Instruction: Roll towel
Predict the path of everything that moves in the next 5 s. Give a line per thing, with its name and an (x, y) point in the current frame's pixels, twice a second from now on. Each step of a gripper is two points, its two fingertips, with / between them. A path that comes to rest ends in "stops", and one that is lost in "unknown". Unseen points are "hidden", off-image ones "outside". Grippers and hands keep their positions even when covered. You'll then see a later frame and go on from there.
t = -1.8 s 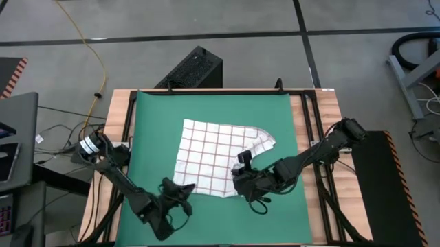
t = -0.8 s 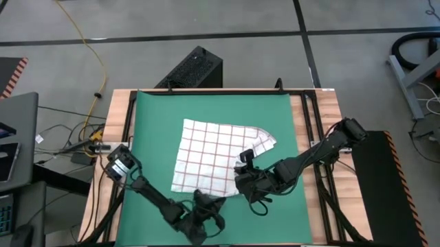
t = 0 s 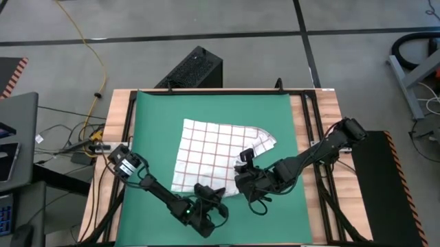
white towel with red checks: (217, 157) (217, 157) (213, 157) (210, 158) (211, 166) (211, 169) stops
robot's left gripper: (227, 189)/(227, 189) (227, 191)/(227, 191) (226, 195)/(226, 195) (226, 196)/(226, 196) (226, 208)/(226, 208) (200, 211)/(200, 211) (189, 202)/(189, 202) (192, 202)/(192, 202) (193, 203)/(193, 203) stops
robot's right gripper: (235, 168)/(235, 168) (234, 168)/(234, 168) (216, 171)/(216, 171) (207, 174)/(207, 174) (203, 175)/(203, 175) (203, 176)/(203, 176) (198, 184)/(198, 184) (189, 189)/(189, 189) (186, 193)/(186, 193) (184, 193)/(184, 193) (181, 195)/(181, 195)

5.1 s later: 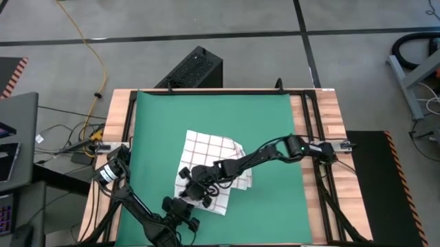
robot's left gripper: (195, 205)/(195, 205) (196, 205)/(196, 205) (192, 223)/(192, 223) (185, 222)/(185, 222) (180, 206)/(180, 206) (206, 198)/(206, 198) (207, 200)/(207, 200) stops
robot's right gripper: (180, 196)/(180, 196) (179, 198)/(179, 197) (179, 195)/(178, 193) (180, 198)/(175, 190) (196, 188)/(189, 178) (246, 187)/(240, 178) (245, 179)/(248, 170) (239, 165)/(245, 158) (241, 164)/(247, 158) (243, 162)/(244, 162) (230, 155)/(230, 155)

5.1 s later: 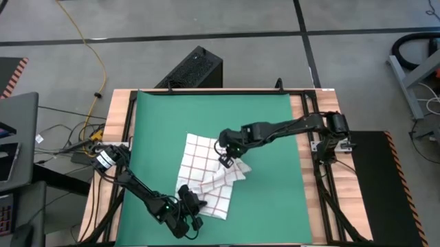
robot's right gripper: (227, 153)/(227, 153) (216, 139)/(216, 139) (219, 140)/(220, 139) (210, 141)/(214, 138) (211, 137)/(216, 132) (243, 153)/(242, 151) (240, 160)/(240, 160) (219, 149)/(219, 149) (224, 153)/(224, 152) (238, 167)/(231, 158) (237, 162)/(232, 154)

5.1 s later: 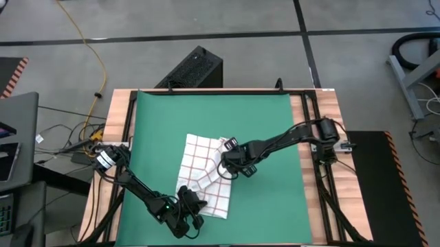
robot's left gripper: (204, 203)/(204, 203) (204, 203)/(204, 203) (204, 203)/(204, 203) (204, 203)/(204, 203) (204, 204)/(204, 204) (205, 204)/(205, 204) (205, 205)/(205, 205) (204, 206)/(204, 206) (206, 209)/(206, 209) (207, 197)/(207, 197) (192, 200)/(192, 200)
robot's right gripper: (237, 160)/(232, 154) (233, 152)/(233, 151) (219, 146)/(219, 146) (205, 141)/(205, 141) (202, 141)/(202, 141) (192, 141)/(192, 139) (190, 138)/(190, 130) (192, 136)/(192, 126) (196, 142)/(195, 131) (222, 173)/(221, 166) (217, 192)/(217, 187)

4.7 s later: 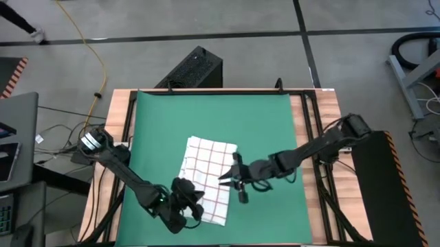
robot's left gripper: (206, 194)/(206, 194) (190, 199)/(190, 199) (180, 200)/(180, 200) (180, 211)/(183, 215) (175, 207)/(179, 212) (173, 200)/(176, 206) (175, 203)/(179, 210) (176, 204)/(180, 210) (179, 209)/(179, 209) (180, 215)/(180, 215) (177, 217)/(177, 217)
robot's right gripper: (219, 184)/(219, 178) (218, 192)/(218, 187) (224, 199)/(223, 194) stops

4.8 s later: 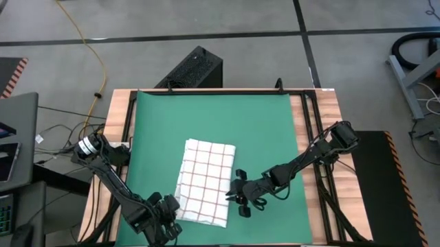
white towel with red checks: (204, 183) (202, 185) (200, 188) (198, 190) (198, 190) (198, 190) (199, 186) (201, 176) (206, 167) (206, 167) (206, 172)
robot's left gripper: (177, 215)/(177, 215) (175, 219)/(175, 219) (170, 225)/(170, 225) (171, 229)/(171, 229) (168, 228)/(171, 232) (195, 209)/(195, 209) (192, 206)/(192, 206) (197, 188)/(197, 188) (204, 185)/(204, 185) (212, 191)/(212, 191) (208, 199)/(208, 199)
robot's right gripper: (226, 200)/(226, 196) (220, 201)/(220, 197) (220, 203)/(220, 199) (220, 203)/(221, 199) (220, 203)/(221, 199) (221, 203)/(221, 199) (221, 196)/(222, 193) (220, 176)/(222, 172) (219, 189)/(219, 185) (230, 195)/(230, 192) (236, 200)/(237, 197)

